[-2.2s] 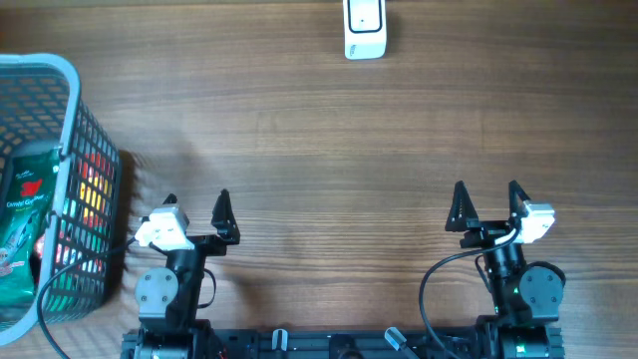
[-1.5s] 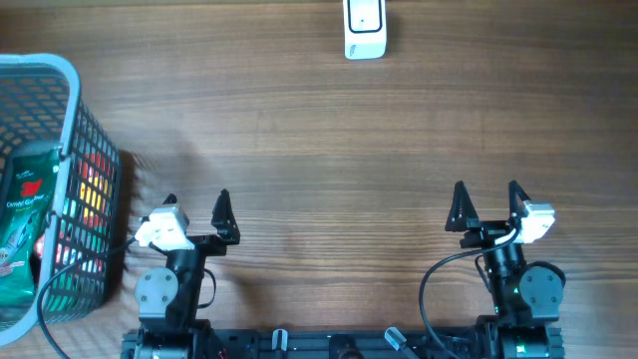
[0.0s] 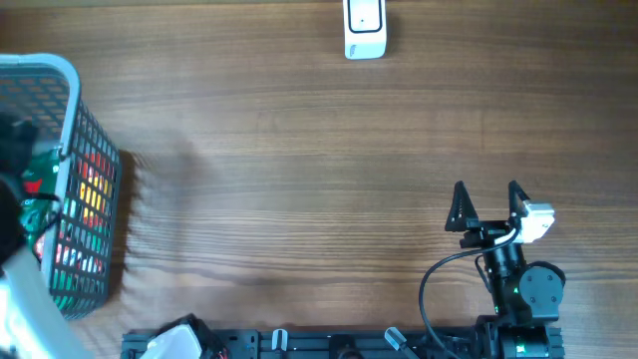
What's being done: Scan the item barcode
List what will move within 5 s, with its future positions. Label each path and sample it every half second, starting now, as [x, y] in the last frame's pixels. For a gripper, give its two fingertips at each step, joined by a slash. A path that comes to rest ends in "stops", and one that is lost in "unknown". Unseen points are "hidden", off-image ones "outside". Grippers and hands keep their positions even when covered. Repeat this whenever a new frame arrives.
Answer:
small jar with green lid: hidden hidden hidden hidden hidden hidden [12, 206] [151, 165] [271, 146] [314, 166] [351, 182]
small red and white packet: [43, 245] [43, 245] hidden hidden hidden [62, 223] [60, 227] hidden hidden hidden [59, 228]
robot's left gripper: outside [12, 285]/outside [61, 305]/[58, 254] [82, 324]/[79, 276] [81, 315]/[77, 276] [79, 294]/[72, 245] [50, 277]/[46, 241] [103, 148]/[113, 114] [300, 164]/[333, 155] [336, 181]/[374, 181] [130, 95]/[196, 57]

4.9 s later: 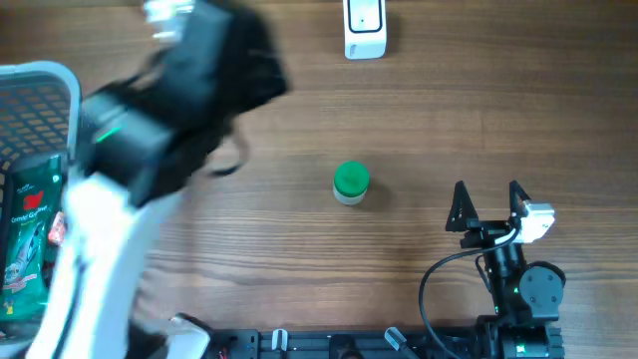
small red and white packet: [59, 228] [59, 228] [59, 228] hidden hidden [100, 191] [254, 169] [322, 196] [309, 196] stops
robot's left gripper: [196, 82]/[262, 55] outside [42, 236]/[53, 190] [66, 238]/[69, 202] [46, 222]/[46, 222] [51, 180]/[51, 179] [266, 157]/[266, 156] [302, 196]/[340, 179] [23, 188]/[61, 122] [17, 264]/outside [68, 242]/[25, 209]

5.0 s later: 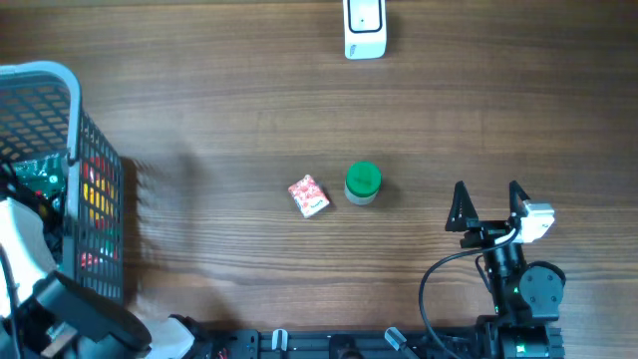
small jar with green lid: [363, 182] [363, 182] [363, 182] [363, 182] [363, 182] [363, 182] [342, 178] [327, 176] stops
green 3M gloves pack: [29, 238] [29, 243] [6, 157] [190, 101] [326, 128] [414, 175] [387, 197] [376, 196] stops
robot's left gripper: [68, 242]/[25, 209] [73, 244]/[51, 227] outside [158, 108]/[158, 108] [347, 124]/[348, 123] [425, 186]/[425, 186] [377, 209]/[377, 209] [350, 195]/[377, 200] [118, 142]/[161, 114] [22, 258]/outside [67, 240]/[30, 217]

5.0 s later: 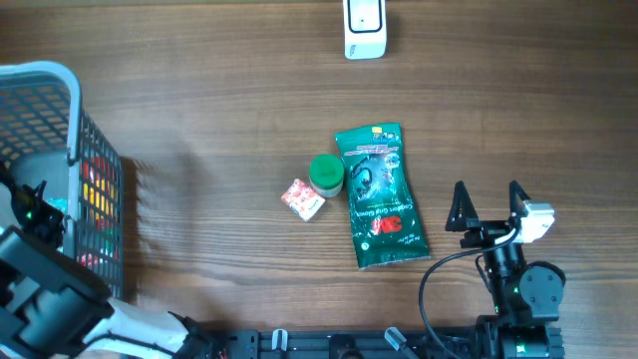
light teal wipes pack: [52, 230] hidden [3, 172] [220, 169] [373, 217] hidden [346, 223] stops
red sauce bottle with green cap: [97, 202] [97, 202] [97, 202] hidden [97, 202] [97, 202] [97, 202] [98, 202] [100, 202] [78, 196] [124, 165]
red stick sachet: [78, 263] [78, 263] [78, 263] hidden [78, 263] [78, 263] [78, 263] [78, 263] hidden [94, 263] [94, 263]
robot's left gripper: [67, 240]/[30, 217] [77, 238]/[55, 230] outside [263, 177]/[274, 167] [373, 209]/[389, 208] [329, 196]/[372, 192] [74, 154]/[106, 101] outside [63, 200]/[96, 163] [99, 215]/[117, 195] outside/[21, 94]

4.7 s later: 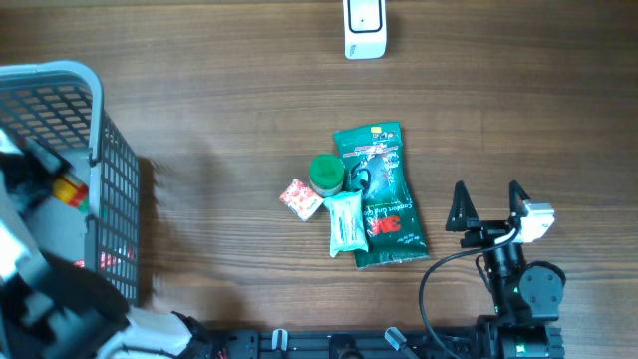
red sauce bottle with green cap: [62, 185] [165, 151] [353, 157] [433, 184] [443, 190] stops
red stick sachet: [94, 263] [94, 263] [94, 263] [94, 263] [94, 263] [94, 263] [94, 263] [95, 263] [73, 185] [224, 179] [380, 193]
robot's left gripper: [51, 189]/[69, 166] [130, 134]/[162, 136] [364, 144]/[383, 148] [415, 193]/[443, 193] [320, 116]/[357, 114] [10, 176]/[54, 119] [66, 276]/[65, 231] [91, 259]/[91, 259] [4, 179]/[4, 179] [282, 135]/[282, 135] [386, 188]/[388, 188]

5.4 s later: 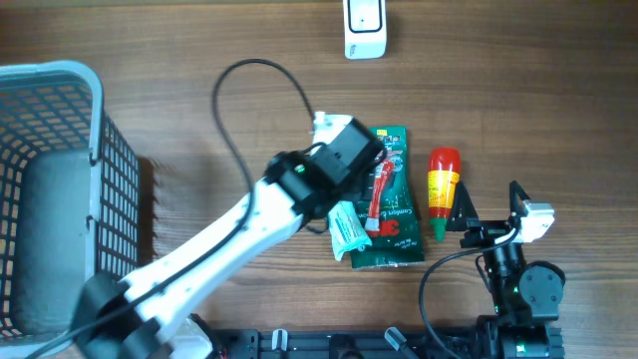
red sauce bottle with green cap: [443, 190] [443, 190] [443, 190] [443, 190] [443, 190] [443, 190] [443, 190] [427, 182] [389, 164] [409, 163] [461, 193]
robot's left gripper: [316, 169]/[369, 172] [201, 130]/[270, 137] [219, 129]/[285, 142] [216, 229]/[266, 250] [204, 234]/[256, 251] stops
robot's right gripper: [459, 184]/[509, 182] [459, 184]/[509, 182] [459, 184]/[509, 183] [459, 184]/[509, 183] [461, 181]/[489, 186] [445, 177]/[485, 186] [415, 182]/[454, 195] [409, 181]/[427, 189] [381, 160]/[379, 177] [397, 162]/[410, 179] [446, 178]/[460, 197]

